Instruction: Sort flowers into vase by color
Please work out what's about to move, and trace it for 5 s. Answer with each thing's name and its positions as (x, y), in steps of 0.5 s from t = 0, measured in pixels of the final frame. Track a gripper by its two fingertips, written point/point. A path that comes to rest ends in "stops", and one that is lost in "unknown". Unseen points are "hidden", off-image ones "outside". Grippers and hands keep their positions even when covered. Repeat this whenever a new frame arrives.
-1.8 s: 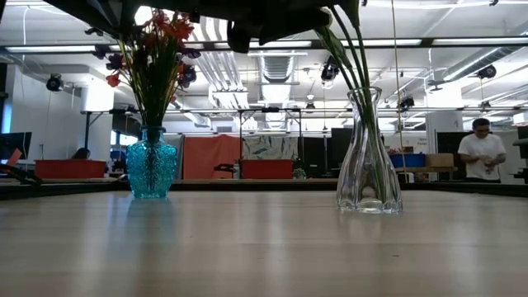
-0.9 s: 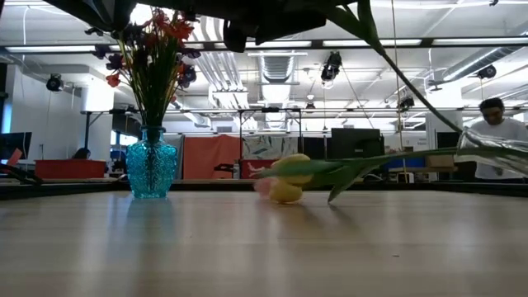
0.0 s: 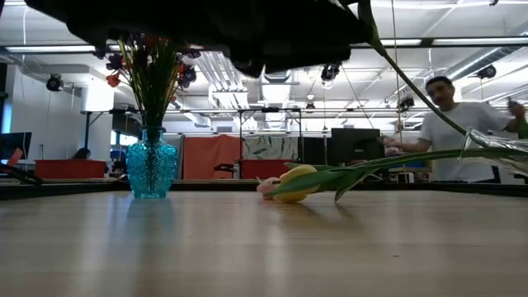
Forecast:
clear glass vase: (511, 158) (511, 158) (509, 158) (507, 158) (499, 158) (492, 155) (499, 142) (503, 133) (492, 138) (468, 151) (463, 153)
bunch of yellow and pink tulips: (363, 172) (363, 172) (359, 168) (350, 165) (346, 159) (350, 130) (367, 99) (371, 107) (388, 62) (420, 68) (427, 70)
single green-stemmed tulip: (390, 63) (390, 63) (389, 59) (388, 59) (386, 54) (399, 49) (417, 48) (417, 48) (429, 50) (427, 56) (432, 59)
robot's left gripper: (350, 55)/(370, 38) (404, 102)/(460, 111) (419, 111)/(493, 58) (498, 134)/outside (475, 149)/outside (452, 141)/(515, 103) (459, 109)/(508, 80) (462, 107)/(502, 85) (455, 75)/(496, 62) (441, 66)/(474, 70) (465, 49)/(495, 59)
robot's right gripper: (340, 14)/(341, 14) (340, 13)/(340, 13) (338, 7)/(338, 7) (336, 0)/(336, 0) outside outside outside outside outside outside outside

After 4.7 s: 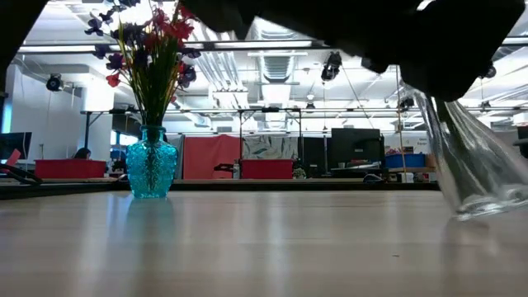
clear glass vase: (468, 152) (460, 153) (453, 155) (446, 157) (450, 152) (454, 148) (454, 148) (454, 147) (456, 146) stops
bunch of yellow and pink tulips: (425, 70) (429, 70) (433, 70) (437, 70) (440, 70) (443, 70) (445, 70) (446, 70) (446, 70) (445, 70) (440, 70)
single green-stemmed tulip: (429, 58) (434, 59) (439, 60) (444, 62) (448, 62) (453, 62) (455, 62) (455, 62) (457, 62) (453, 62) (444, 62)
robot's left gripper: (452, 56)/(483, 64) (467, 52)/(494, 66) (467, 59)/(491, 75) (453, 53)/(488, 74) (442, 43)/(487, 68) (445, 36)/(491, 60) (451, 7)/(506, 18) (447, 14)/(500, 28) (448, 9)/(505, 18) outside outside

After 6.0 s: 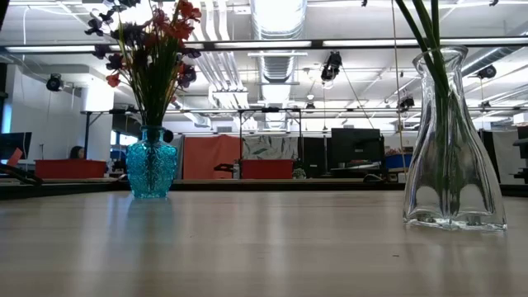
clear glass vase: (452, 144) (452, 144) (449, 145) (440, 147) (435, 148) (429, 148) (428, 148) (430, 148) (437, 148) (450, 145) (463, 142)
bunch of yellow and pink tulips: (439, 70) (438, 70) (435, 70) (426, 70) (421, 70) (418, 70) (417, 70) (419, 70) (423, 70) (435, 70) (446, 70)
single green-stemmed tulip: (439, 62) (437, 62) (434, 62) (429, 62) (423, 62) (418, 62) (417, 62) (419, 62) (425, 62) (436, 62) (447, 62)
robot's left gripper: outside outside outside outside outside outside outside outside outside (414, 9)/outside (401, 13)/outside

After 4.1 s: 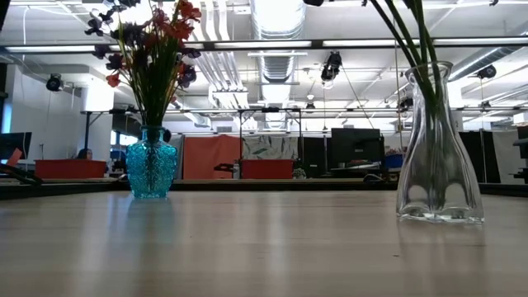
clear glass vase: (438, 148) (454, 144) (463, 142) stops
bunch of yellow and pink tulips: (424, 70) (437, 70) (446, 70) stops
single green-stemmed tulip: (427, 62) (438, 62) (448, 62) (455, 62) (459, 62) (457, 62) (454, 62) (454, 62) (452, 62) (449, 62) (445, 62)
robot's left gripper: outside (402, 18)/outside (392, 30)/outside (373, 24)/outside outside outside outside outside outside outside outside
robot's right gripper: outside outside outside outside outside outside outside/(394, 11) outside/(395, 20) outside/(392, 0) stops

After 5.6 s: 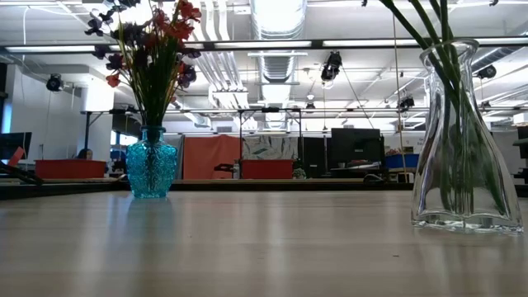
clear glass vase: (463, 142) (444, 148) stops
bunch of yellow and pink tulips: (446, 70) (430, 70) stops
single green-stemmed tulip: (446, 62) (431, 62) (428, 62) (437, 62) (445, 62) stops
robot's left gripper: outside outside outside outside outside outside outside outside outside (59, 68)/(59, 68) (63, 61)/(63, 61)

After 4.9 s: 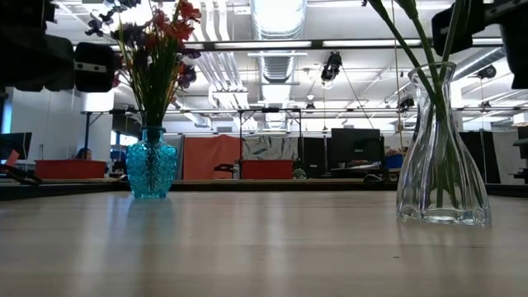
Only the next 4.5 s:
robot's left gripper: (66, 66)/(66, 66) (62, 61)/(62, 61) (95, 70)/(95, 70) (117, 83)/(117, 83) stops
robot's right gripper: outside (440, 31)/(400, 53) (453, 62)/(416, 74) (451, 57)/(417, 57) (451, 48)/(416, 52) stops

